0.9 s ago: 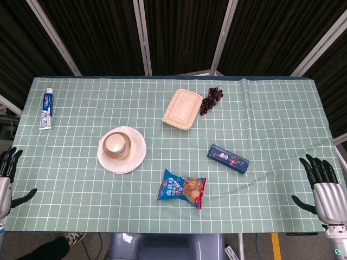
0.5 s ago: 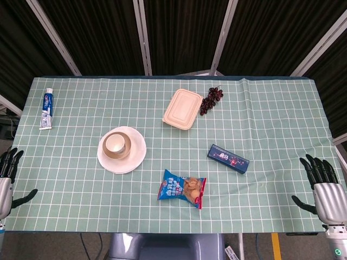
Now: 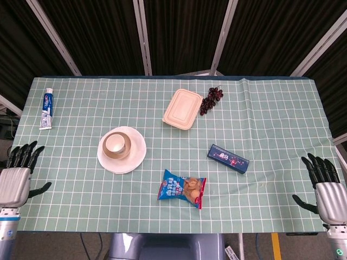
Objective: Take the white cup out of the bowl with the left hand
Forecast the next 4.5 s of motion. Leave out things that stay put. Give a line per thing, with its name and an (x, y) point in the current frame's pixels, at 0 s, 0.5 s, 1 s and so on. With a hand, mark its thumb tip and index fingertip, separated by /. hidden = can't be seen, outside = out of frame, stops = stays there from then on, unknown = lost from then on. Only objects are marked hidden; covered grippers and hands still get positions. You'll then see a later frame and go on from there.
white cup: (115, 144) (115, 144) (115, 144) (115, 144) (115, 140) (102, 168) (95, 186) (95, 192) stops
left robot hand: (50, 183)/(44, 147) (90, 158)/(92, 141) (108, 154)/(110, 145) (112, 152)/(111, 148) (110, 152)/(111, 149) (95, 179)/(96, 176) (87, 196)/(88, 194) (86, 201)/(89, 198) (86, 201)/(94, 187) (66, 196)/(65, 163)

